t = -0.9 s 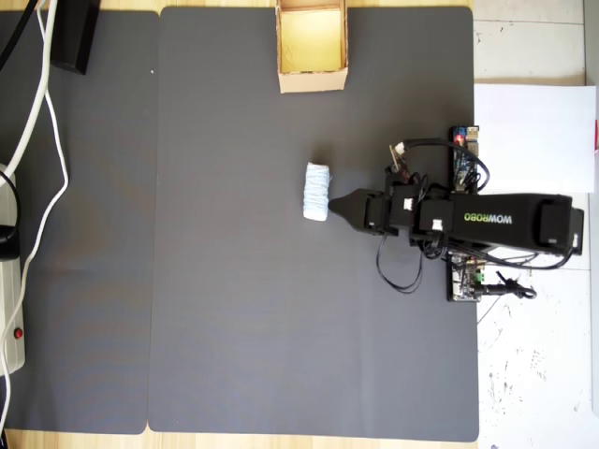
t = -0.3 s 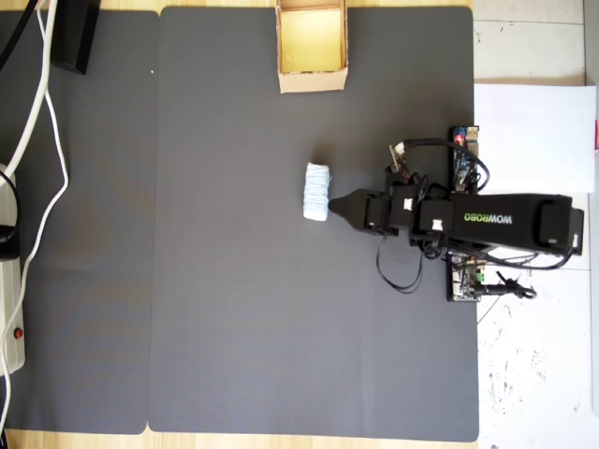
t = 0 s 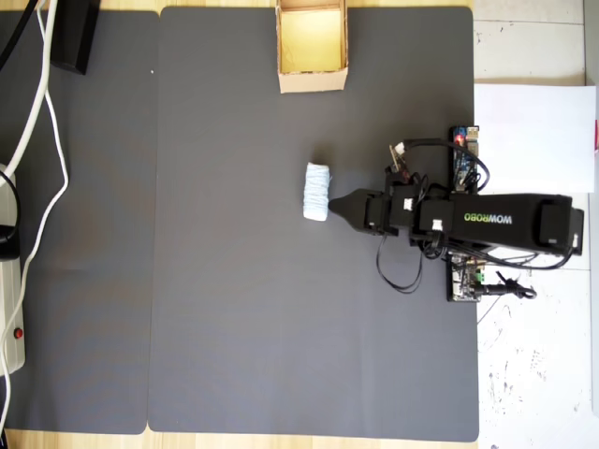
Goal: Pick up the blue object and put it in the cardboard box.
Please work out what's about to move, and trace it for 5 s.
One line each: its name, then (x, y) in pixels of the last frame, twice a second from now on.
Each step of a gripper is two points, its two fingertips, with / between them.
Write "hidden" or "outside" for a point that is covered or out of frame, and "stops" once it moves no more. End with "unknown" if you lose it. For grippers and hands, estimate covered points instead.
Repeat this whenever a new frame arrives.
light blue spool of string: (316, 192) (316, 192) (316, 192) (316, 192) (316, 192) (311, 189) (314, 186) (313, 149) (315, 69) (310, 28) (303, 18)
black robot gripper: (328, 205)/(331, 206) (327, 202)/(330, 203) (324, 193)/(330, 195) (312, 188)/(333, 195) (303, 190)/(337, 197) (292, 190)/(320, 195) (299, 189)/(319, 193) (300, 150)/(316, 158) (302, 59)/(316, 77) (303, 15)/(318, 55) (298, 13)/(311, 62)

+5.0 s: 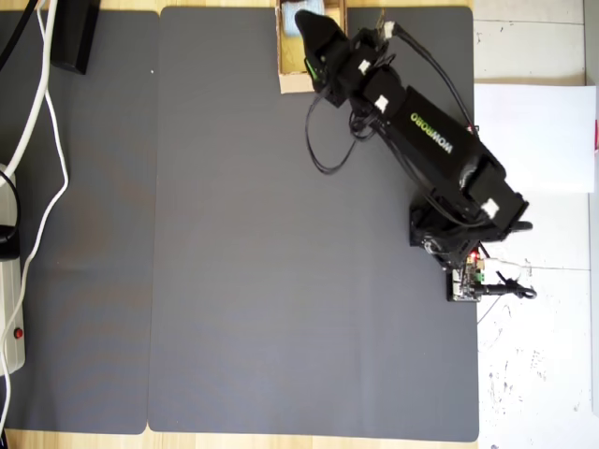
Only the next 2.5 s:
black robot gripper: (298, 13)/(311, 62) (280, 127)/(296, 154) (309, 209)/(314, 210) (326, 221)/(329, 221) stops

